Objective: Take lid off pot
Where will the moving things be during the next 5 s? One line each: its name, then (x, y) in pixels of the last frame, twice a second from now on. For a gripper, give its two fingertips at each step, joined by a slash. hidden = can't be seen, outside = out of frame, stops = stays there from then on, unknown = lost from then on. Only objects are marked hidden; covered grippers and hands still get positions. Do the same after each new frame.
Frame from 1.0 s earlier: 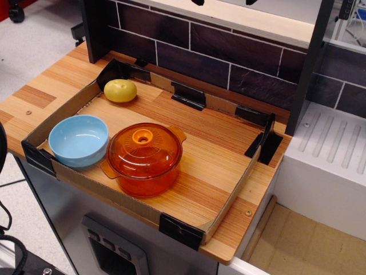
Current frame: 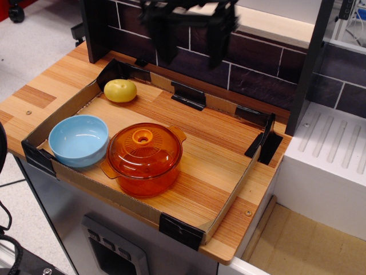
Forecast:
orange transparent lid: (145, 150) (145, 150) (145, 150) (145, 150) (145, 150) (147, 150) (149, 123) (182, 106) (216, 99) (220, 111) (217, 128)
black robot gripper: (168, 62)/(214, 67) (135, 91)/(180, 99) (114, 116)/(154, 128) (118, 131)/(157, 145) (123, 142)/(161, 156) (130, 143)/(152, 151) (132, 115)/(153, 120) (166, 98)/(188, 101) (203, 92)/(225, 93) (208, 104)/(230, 107) (206, 122)/(227, 125)

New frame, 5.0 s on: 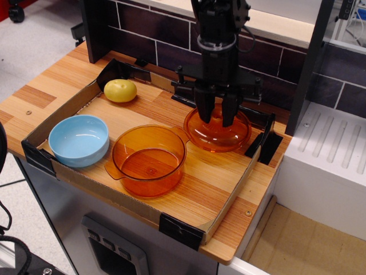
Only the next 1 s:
orange transparent lid: (217, 128) (222, 135) (221, 140)
black robot gripper: (206, 122)/(227, 125) (209, 129)/(233, 135) (201, 133)/(243, 143)

